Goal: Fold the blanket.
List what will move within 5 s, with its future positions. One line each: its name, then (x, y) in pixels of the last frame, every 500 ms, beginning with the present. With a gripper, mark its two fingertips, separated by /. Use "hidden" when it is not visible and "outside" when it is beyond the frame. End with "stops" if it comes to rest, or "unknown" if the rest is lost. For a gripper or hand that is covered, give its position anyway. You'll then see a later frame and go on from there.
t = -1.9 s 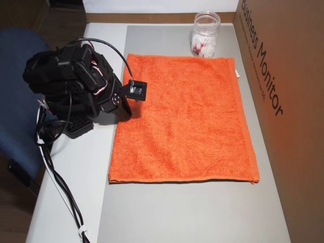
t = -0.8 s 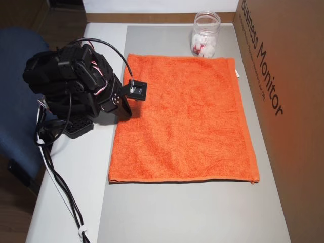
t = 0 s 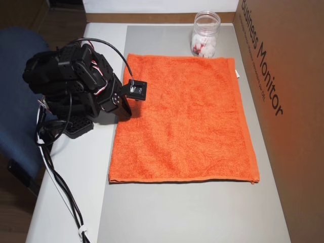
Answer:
black robot gripper: (131, 116)/(129, 117) (134, 110)/(132, 112) (136, 89)/(134, 91) (141, 68)/(138, 69) (141, 56)/(139, 58) (136, 47)/(134, 47) (129, 37)/(127, 37) (128, 37)/(122, 36) (130, 44)/(118, 41) (131, 49)/(119, 47) (133, 51)/(120, 49)

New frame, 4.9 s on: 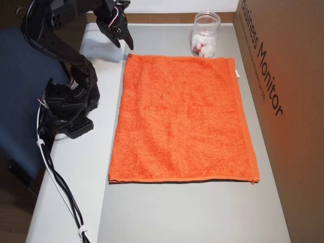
black robot gripper: (133, 50)/(119, 48) (133, 54)/(120, 53) (134, 59)/(121, 57) (135, 61)/(123, 59) (136, 63)/(124, 60) (136, 62)/(126, 60) (136, 61)/(129, 58) (136, 60)/(130, 58) (136, 60)/(132, 58) (138, 54)/(134, 53) (138, 43)/(134, 43)

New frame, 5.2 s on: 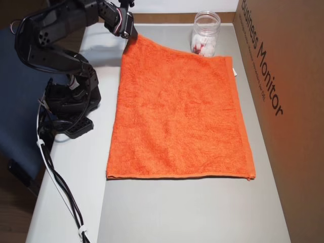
orange towel: (178, 114) (177, 111) (178, 110) (179, 110) (180, 110) (181, 114) (184, 123) (187, 128) (190, 133) (195, 136) (196, 139)
black robot gripper: (137, 37)/(134, 38) (140, 26)/(137, 28) (148, 24)/(145, 27) (155, 22)/(153, 25) (163, 23)/(162, 26) (171, 34)/(170, 37) (176, 59)/(176, 63) (192, 67)/(191, 71) (206, 78)/(206, 82) (221, 91)/(220, 95) (231, 107)/(230, 112)

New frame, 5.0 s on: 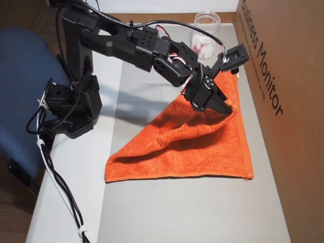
orange towel: (196, 139) (202, 144) (207, 149) stops
black robot gripper: (231, 107)/(230, 112) (241, 130)/(241, 136) (246, 150)/(247, 158) (246, 150)/(249, 161) (248, 160)/(249, 183) (244, 151)/(241, 176) (234, 142)/(226, 168) (217, 134)/(205, 160) (188, 136)/(172, 157) (150, 147)/(135, 161) (127, 163)/(112, 171)

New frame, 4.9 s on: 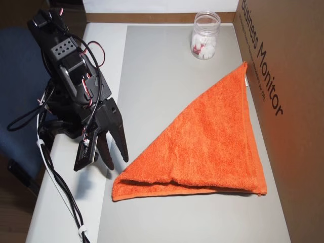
orange towel: (207, 150) (207, 150) (207, 150) (207, 150) (206, 150) (203, 152) (197, 157) (190, 163) (184, 166) (183, 166) (192, 159)
black robot gripper: (127, 162)/(112, 170) (126, 168)/(112, 175) (127, 172)/(113, 179) (128, 177)/(114, 183) (128, 181)/(115, 186) (125, 188)/(113, 189) (117, 197)/(106, 196) (109, 206)/(99, 202) (104, 211)/(93, 205) (109, 202)/(96, 195) (141, 159)/(127, 158)

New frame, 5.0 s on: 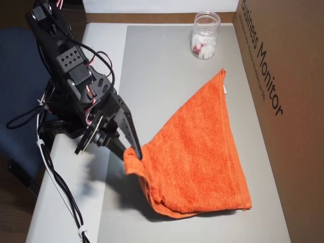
orange towel: (192, 159) (200, 150) (202, 138) (204, 133) (207, 134) (209, 127) (207, 125) (208, 124) (208, 125) stops
black robot gripper: (141, 159)/(127, 158) (171, 100)/(158, 110) (186, 61)/(176, 74) (204, 49)/(196, 63) (223, 55)/(217, 66) (226, 44)/(225, 54) (221, 45)/(223, 54) (220, 49)/(222, 57) (217, 57)/(219, 63) (215, 62)/(217, 68) (215, 65)/(217, 71)

